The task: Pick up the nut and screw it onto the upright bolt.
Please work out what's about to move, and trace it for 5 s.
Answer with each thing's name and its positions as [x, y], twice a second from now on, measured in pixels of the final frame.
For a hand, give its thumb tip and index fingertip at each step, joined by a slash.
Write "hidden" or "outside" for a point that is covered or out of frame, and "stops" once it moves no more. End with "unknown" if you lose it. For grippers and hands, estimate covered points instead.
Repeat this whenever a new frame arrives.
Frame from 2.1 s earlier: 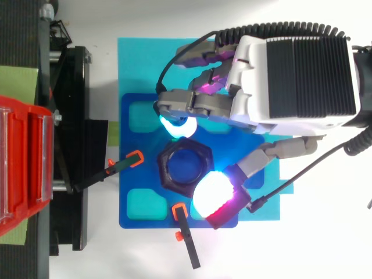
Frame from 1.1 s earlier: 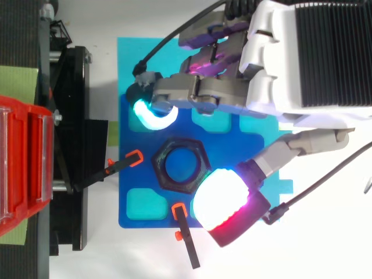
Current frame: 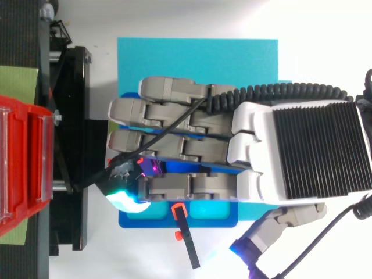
five-fingered robot hand: [205, 278]/[123, 202] [205, 266]/[128, 191] [206, 244]/[138, 174] [209, 217]/[155, 152] [214, 191]/[175, 133] [226, 190]/[179, 128] [242, 224]/[148, 129] [214, 264]/[125, 179] [206, 274]/[119, 198] [208, 259]/[129, 188] [209, 240]/[142, 174]

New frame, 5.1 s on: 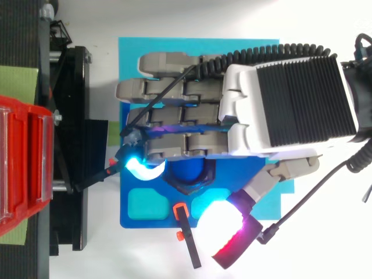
five-fingered robot hand: [210, 237]/[144, 171] [212, 214]/[154, 152] [217, 193]/[172, 135] [222, 178]/[186, 120] [227, 183]/[147, 105] [223, 241]/[126, 173] [215, 240]/[127, 175] [212, 231]/[132, 171] [212, 219]/[145, 160] [214, 191]/[168, 135] [221, 171]/[182, 120]

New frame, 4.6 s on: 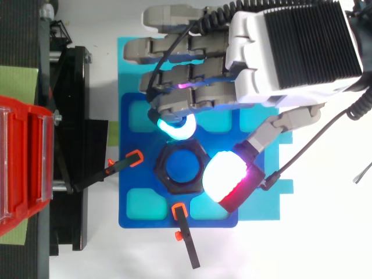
five-fingered robot hand: [215, 185]/[177, 131] [222, 167]/[184, 117] [224, 197]/[123, 119] [215, 259]/[115, 178] [213, 256]/[121, 181] [219, 238]/[134, 167] [220, 226]/[145, 159] [221, 213]/[156, 151] [225, 200]/[171, 140] [230, 187]/[187, 130] [236, 190]/[180, 126]

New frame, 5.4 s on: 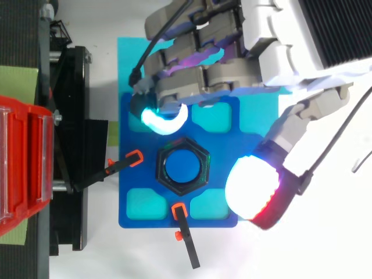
five-fingered robot hand: [242, 200]/[162, 125] [237, 213]/[150, 147] [231, 226]/[137, 169] [231, 223]/[137, 168] [229, 219]/[137, 165] [226, 215]/[138, 162] [227, 200]/[154, 145] [228, 175]/[185, 125] [247, 156]/[198, 113] [264, 213]/[131, 148] [224, 246]/[109, 195]

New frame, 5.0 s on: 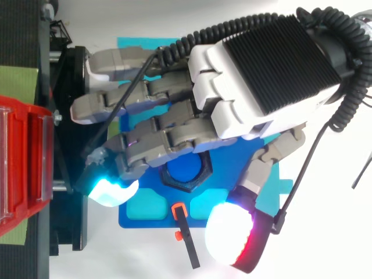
five-fingered robot hand: [224, 246]/[109, 195] [227, 233]/[123, 187] [228, 221]/[135, 179] [229, 213]/[143, 171] [230, 207]/[146, 163] [231, 201]/[149, 156] [234, 193]/[158, 147] [239, 183]/[170, 138] [246, 169]/[192, 127] [256, 203]/[170, 148] [234, 217]/[137, 167]

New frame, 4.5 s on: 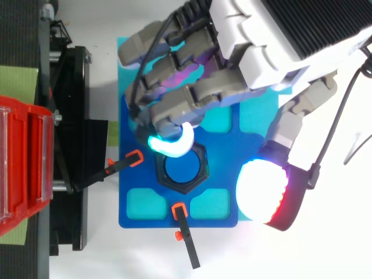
five-fingered robot hand: [256, 203]/[170, 148] [234, 217]/[137, 167] [218, 226]/[114, 180] [221, 219]/[128, 176] [221, 214]/[137, 170] [222, 203]/[147, 159] [227, 191]/[156, 148] [236, 180]/[171, 138] [243, 174]/[180, 130] [247, 184]/[163, 130] [236, 190]/[139, 128]

